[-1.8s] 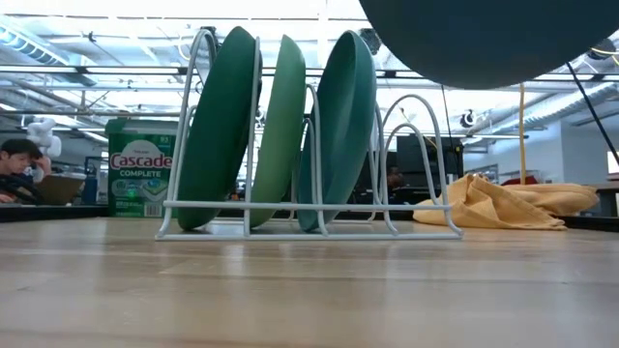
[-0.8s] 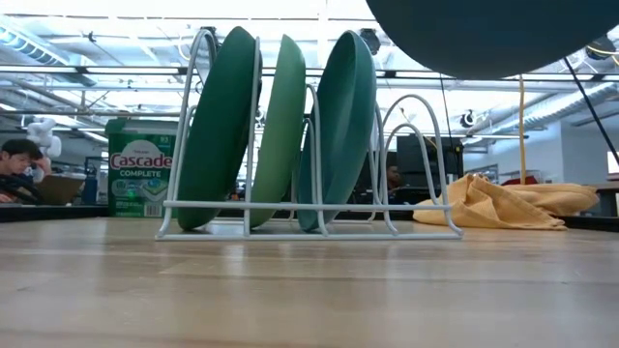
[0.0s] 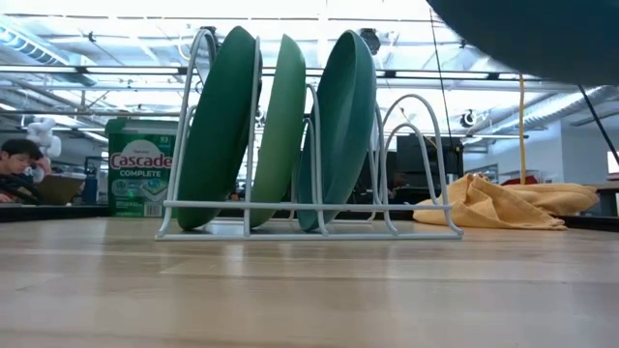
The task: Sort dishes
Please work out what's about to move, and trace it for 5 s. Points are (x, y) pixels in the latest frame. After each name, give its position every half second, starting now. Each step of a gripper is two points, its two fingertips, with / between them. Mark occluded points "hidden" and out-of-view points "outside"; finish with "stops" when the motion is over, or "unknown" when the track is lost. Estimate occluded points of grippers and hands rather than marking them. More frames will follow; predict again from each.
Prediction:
blue plate: (561, 0) (498, 0) hidden hidden hidden hidden hidden (368, 0) (375, 0) (387, 0) (386, 18)

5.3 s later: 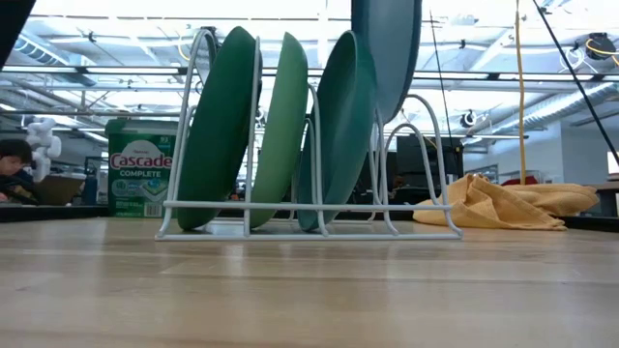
blue plate: (386, 29) (386, 48) (390, 68) (398, 75) (391, 119) (394, 132) stops

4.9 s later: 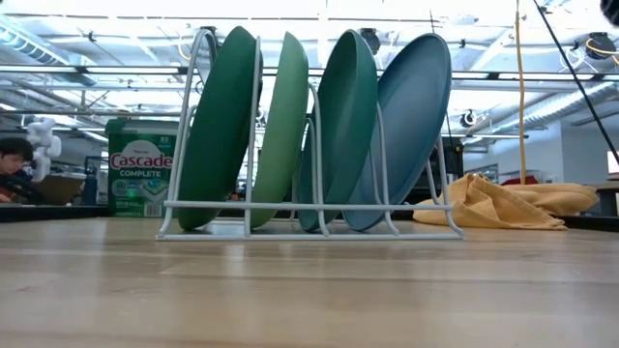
robot's left gripper: outside outside outside outside (164, 45)/(164, 45) (158, 67)/(158, 67) (155, 90)/(155, 90) (152, 88)/(152, 88) (132, 83)/(132, 83) stops
robot's right gripper: outside outside outside outside (517, 25)/(517, 25) (508, 68)/(508, 68) stops

